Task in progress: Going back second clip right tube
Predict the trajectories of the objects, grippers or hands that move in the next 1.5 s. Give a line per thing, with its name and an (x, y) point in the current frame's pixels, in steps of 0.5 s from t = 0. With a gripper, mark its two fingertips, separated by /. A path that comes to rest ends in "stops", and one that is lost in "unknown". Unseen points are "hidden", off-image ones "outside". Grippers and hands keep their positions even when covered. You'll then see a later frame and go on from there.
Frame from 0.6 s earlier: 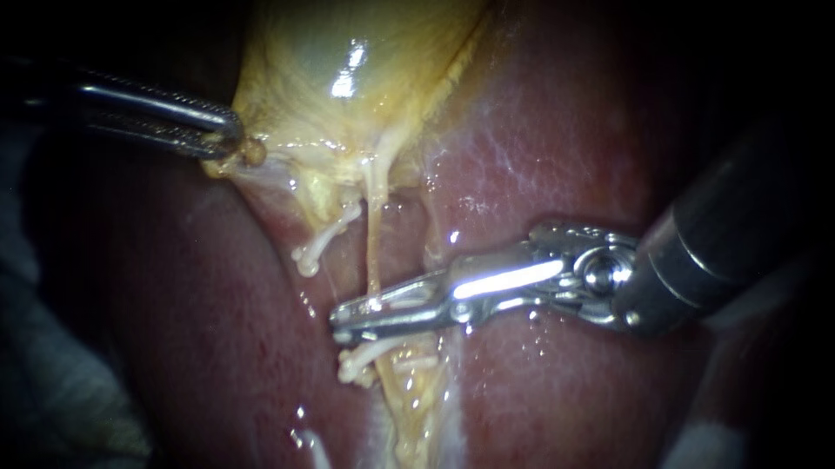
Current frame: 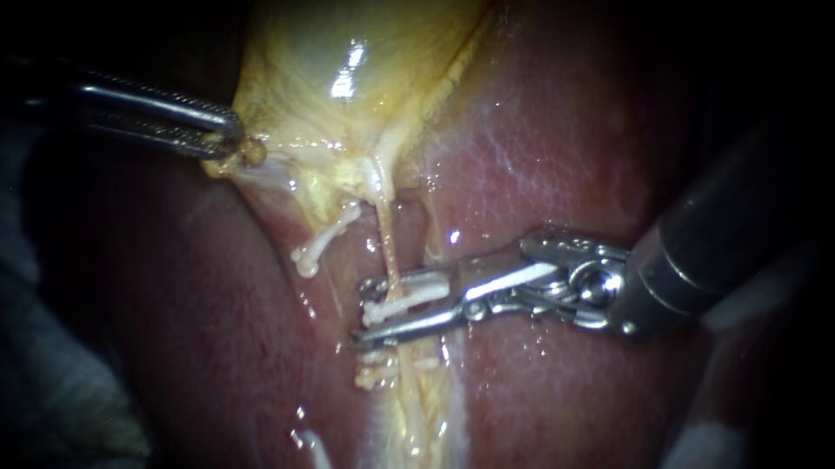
yellow-green gallbladder: (357, 81) (357, 81) (361, 82) (374, 86)
left gripper: (241, 128)/(231, 151) (238, 128)/(228, 151) (243, 129)/(232, 153) (264, 135)/(253, 160)
right gripper: (359, 287)/(352, 343) (416, 262)/(409, 332) (484, 236)/(489, 320) (506, 224)/(510, 310)

